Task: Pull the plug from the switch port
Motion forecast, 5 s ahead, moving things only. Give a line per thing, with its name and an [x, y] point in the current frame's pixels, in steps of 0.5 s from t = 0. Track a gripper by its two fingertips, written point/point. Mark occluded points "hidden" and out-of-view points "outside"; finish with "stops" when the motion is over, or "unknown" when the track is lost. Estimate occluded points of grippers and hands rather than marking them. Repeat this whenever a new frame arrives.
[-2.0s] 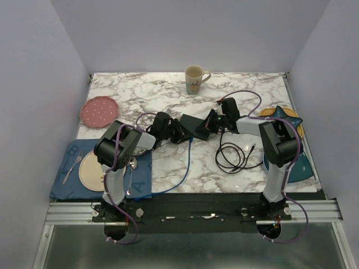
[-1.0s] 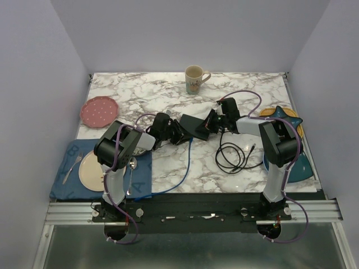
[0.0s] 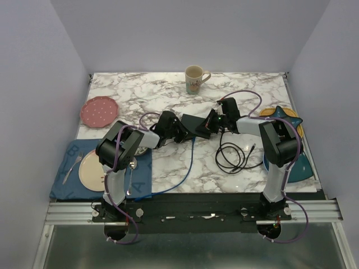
blue ethernet cable: [182, 182] [182, 182] [182, 182] [184, 182] [185, 186] [185, 186] [192, 173] [192, 173] [192, 171] [197, 166] [202, 159]
robot's left gripper: [194, 136]/[194, 136] [195, 136]/[195, 136] [195, 136]/[195, 136] [194, 137]/[194, 137] [193, 140]/[193, 140] [191, 144]/[191, 144] [200, 117]/[200, 117] [200, 117]/[200, 117] [201, 116]/[201, 116] stops
robot's right gripper: [197, 130]/[197, 130] [198, 130]/[198, 130] [199, 142]/[199, 142] [198, 139]/[198, 139] [197, 138]/[197, 138] [199, 132]/[203, 135] [198, 144]/[205, 146] [204, 144]/[211, 145] [201, 147]/[207, 147] [196, 142]/[202, 141] [196, 146]/[196, 146]

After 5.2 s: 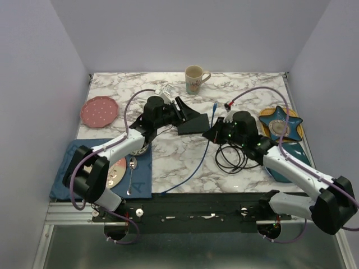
black network switch: [193, 124] [193, 124] [193, 124] [193, 124] [193, 124] [193, 124] [193, 124] [193, 124] [193, 124] [188, 128] [185, 133]
blue ethernet cable: [204, 157] [226, 146] [237, 145] [234, 148] [232, 150] [236, 158] [240, 160] stops
robot's left gripper: [193, 117]/[199, 113] [175, 127]/[181, 122] [174, 134]/[180, 129] [174, 137]/[179, 132] [172, 140]/[178, 135] [171, 140]/[177, 135] [166, 121]/[171, 116] [169, 123]/[170, 122] [175, 128]/[175, 128] [170, 128]/[170, 128] [166, 136]/[166, 136]
robot's right gripper: [204, 134]/[204, 134] [249, 115]/[249, 115] [246, 130]/[259, 135] [214, 128]/[217, 129] [212, 147]/[213, 147] [219, 160]/[220, 161] [213, 120]/[214, 121] [216, 120]/[216, 120] [210, 124]/[210, 124] [203, 126]/[203, 126] [202, 137]/[202, 137]

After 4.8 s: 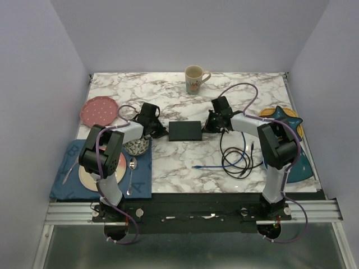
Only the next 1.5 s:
robot's left gripper: [167, 133]/[167, 133] [164, 137]/[167, 135] [152, 127]/[165, 119] [141, 130]/[157, 121]
robot's right gripper: [202, 132]/[202, 132] [203, 138]/[203, 138] [212, 113]/[227, 118] [209, 121]/[227, 120]

